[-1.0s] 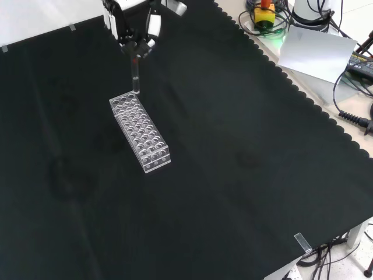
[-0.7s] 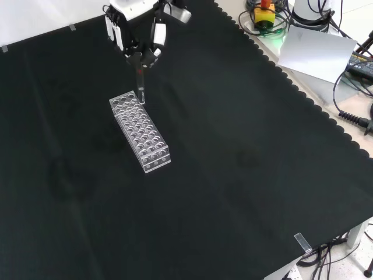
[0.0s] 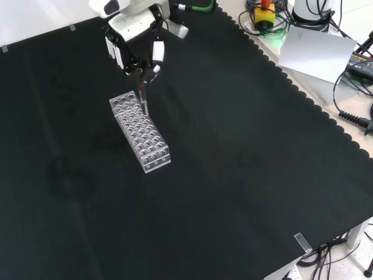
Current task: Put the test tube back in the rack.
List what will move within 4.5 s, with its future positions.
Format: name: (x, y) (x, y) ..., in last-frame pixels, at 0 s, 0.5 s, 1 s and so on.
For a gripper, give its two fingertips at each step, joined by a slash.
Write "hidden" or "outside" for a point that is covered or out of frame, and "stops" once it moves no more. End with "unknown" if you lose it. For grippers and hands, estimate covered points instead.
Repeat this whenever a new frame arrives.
clear test tube: (143, 92) (140, 102) (139, 109) (138, 112) (137, 115) (137, 119) (140, 124) (142, 127) (141, 128) (143, 131)
robot gripper: (135, 81)/(146, 81) (133, 92)/(144, 92) (132, 101)/(142, 100) (131, 104)/(141, 104) (129, 107)/(139, 106) (129, 111)/(140, 111) (132, 116)/(142, 116) (134, 120)/(144, 120) (131, 123)/(143, 120) (115, 117)/(141, 110)

